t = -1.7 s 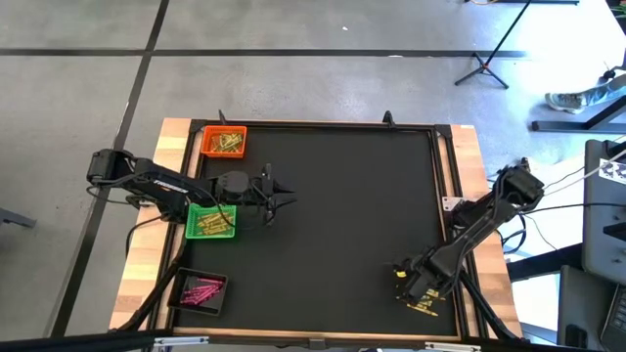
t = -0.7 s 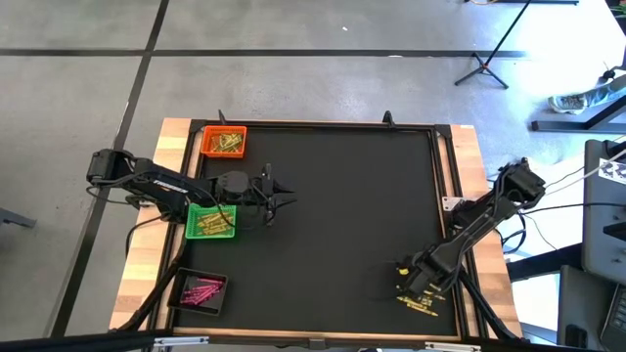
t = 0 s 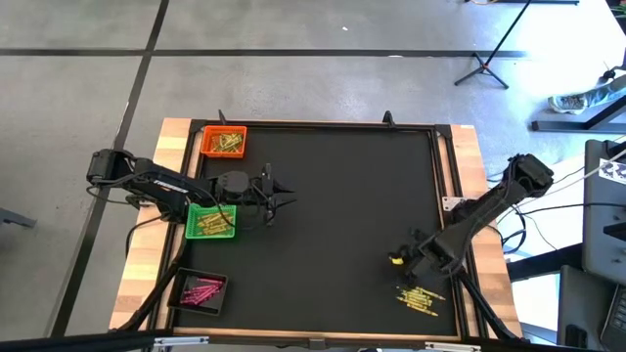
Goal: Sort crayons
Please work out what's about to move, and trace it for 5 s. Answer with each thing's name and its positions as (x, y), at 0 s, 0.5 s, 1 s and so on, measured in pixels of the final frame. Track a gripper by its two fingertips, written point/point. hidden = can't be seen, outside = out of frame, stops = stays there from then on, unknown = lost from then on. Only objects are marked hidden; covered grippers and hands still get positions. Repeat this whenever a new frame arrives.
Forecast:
yellow crayon: hidden hidden (335, 213) (321, 204) (315, 203) (312, 203) (294, 203) (249, 214) (219, 229) hidden (217, 226)
left gripper: (295, 192)/(297, 199) (296, 192)/(297, 202) (299, 192)/(301, 204) (308, 194)/(311, 207) (318, 199)/(319, 207) (315, 202)/(316, 206) (295, 202)/(295, 206) (248, 211)/(249, 215) (218, 224)/(219, 230) (235, 221)/(235, 230) (281, 215)/(280, 225)
right gripper: (399, 260)/(397, 264) (362, 233)/(361, 236) (334, 211)/(334, 214) (319, 201)/(319, 205) (314, 201)/(314, 205) (318, 201)/(318, 207) (330, 205)/(331, 212) (329, 211)/(330, 220) (328, 216)/(329, 225) (331, 216)/(332, 225) (341, 216)/(341, 227)

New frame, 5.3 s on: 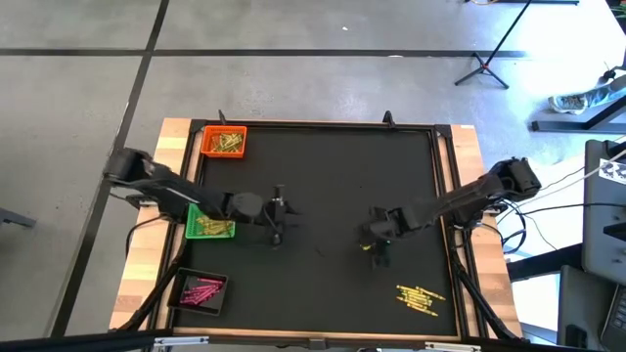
yellow crayon: (430, 293) hidden hidden hidden hidden hidden (364, 229) (341, 213) (329, 210) (324, 208) (323, 207)
left gripper: (301, 214)/(299, 226) (306, 215)/(304, 227) (310, 216)/(308, 227) (313, 217)/(311, 228) (313, 217)/(311, 228) (313, 212)/(312, 224) (315, 204)/(315, 219) (318, 204)/(318, 218) (324, 204)/(324, 217) (327, 207)/(327, 213) (327, 208)/(327, 212)
right gripper: (358, 233)/(359, 243) (385, 254)/(383, 265) (411, 275)/(408, 286) (428, 289)/(424, 297) (426, 288)/(425, 293) (405, 266)/(403, 271) (364, 227)/(363, 231) (340, 211)/(340, 215) (328, 208)/(328, 213) (323, 207)/(323, 212) (322, 206)/(324, 216)

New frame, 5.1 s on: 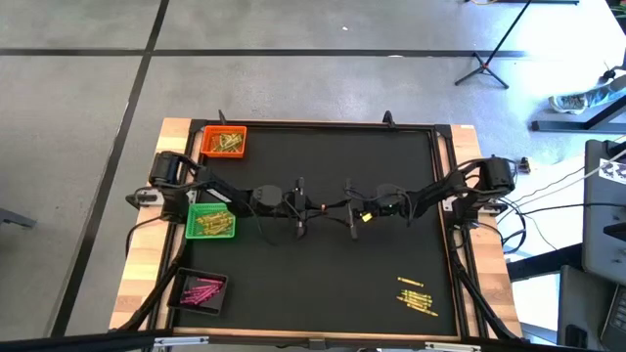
yellow crayon: (323, 207) (295, 202) (250, 216) (222, 225) (220, 228) stops
left gripper: (327, 208)/(327, 212) (297, 202)/(297, 206) (251, 215)/(251, 219) (222, 223)/(223, 227) (220, 226)/(221, 230) (229, 222)/(230, 231) (278, 211)/(277, 221) (299, 217)/(299, 227) (306, 220)/(306, 229) stops
right gripper: (322, 205)/(324, 217) (325, 205)/(328, 219) (325, 205)/(328, 219) (325, 205)/(328, 219) (325, 205)/(328, 219) (326, 206)/(329, 220) (335, 210)/(335, 225) (366, 241)/(367, 255) (397, 269)/(396, 281) (409, 276)/(405, 285) (404, 277)/(402, 281)

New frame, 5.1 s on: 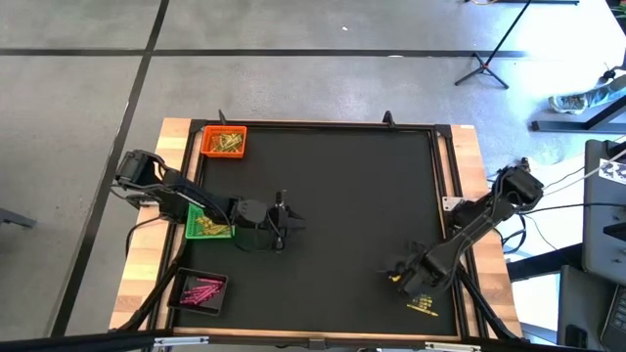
yellow crayon: hidden (355, 247) (331, 216) (326, 204) (321, 206) (316, 207) (296, 208) (250, 215) (219, 227) stops
left gripper: (306, 219)/(306, 229) (306, 216)/(307, 226) (307, 211)/(309, 223) (311, 200)/(313, 212) (313, 204)/(314, 213) (314, 207)/(314, 214) (297, 208)/(297, 213) (251, 214)/(251, 218) (219, 225)/(220, 230) (219, 225)/(220, 233) (238, 224)/(238, 233)
right gripper: (403, 277)/(401, 281) (354, 244)/(354, 248) (330, 214)/(331, 218) (325, 203)/(326, 207) (321, 205)/(322, 210) (316, 206)/(319, 213) (314, 207)/(318, 217) (314, 205)/(319, 219) stops

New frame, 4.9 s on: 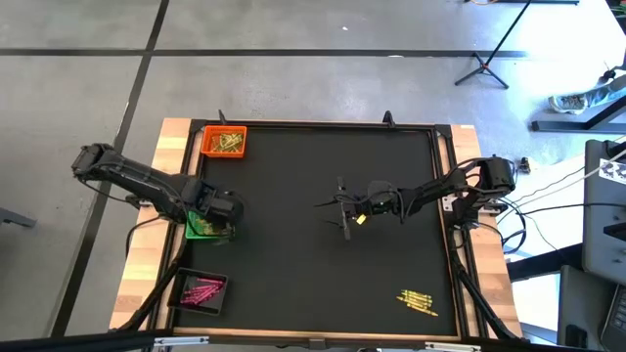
yellow-green crayon: (417, 298) (417, 298) (417, 298) (417, 298) (417, 299) (417, 302) (417, 305) (415, 305) (402, 288) (370, 255) (349, 235)
left gripper: (227, 225)/(227, 235) (283, 219)/(283, 228) (304, 231)/(305, 239) (320, 249)/(319, 257) (324, 257)/(322, 265) (325, 258)/(323, 266) (326, 258)/(324, 266) (326, 258)/(324, 266) (326, 256)/(325, 264) (327, 245)/(327, 256) (328, 233)/(329, 247)
right gripper: (314, 205)/(319, 220) (324, 211)/(327, 226) (359, 238)/(360, 253) (407, 280)/(403, 294) (422, 296)/(416, 310) (420, 299)/(415, 310) (418, 303)/(416, 310) (416, 303)/(415, 308) (403, 286)/(401, 291) (370, 253)/(369, 258) (348, 233)/(348, 237)

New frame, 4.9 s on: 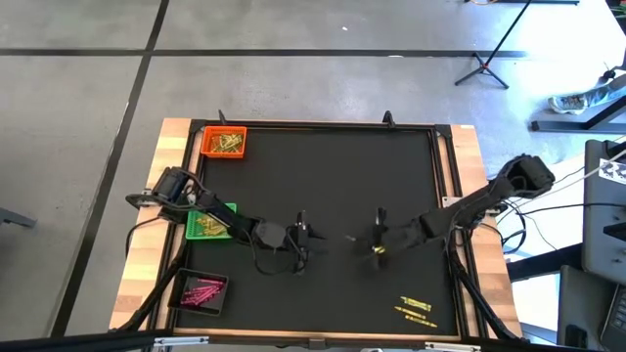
yellow-green crayon: (351, 239) (341, 220) (336, 220) (335, 221) hidden hidden hidden hidden hidden (228, 144) (228, 144)
left gripper: (327, 238)/(328, 251) (334, 217)/(334, 231) (338, 217)/(338, 230) (338, 220)/(338, 226) (310, 200)/(310, 205) (274, 176)/(275, 180) (239, 152)/(241, 156) (228, 144)/(231, 149) (236, 147)/(240, 156) (290, 179)/(291, 190) (312, 234)/(313, 243)
right gripper: (350, 237)/(350, 241) (339, 219)/(339, 223) (335, 218)/(335, 222) (333, 219)/(334, 224) (334, 218)/(337, 228) (335, 216)/(340, 231) (336, 214)/(343, 234) (336, 214)/(343, 234) (336, 214)/(343, 234) (336, 216)/(343, 235) (344, 243)/(354, 261)

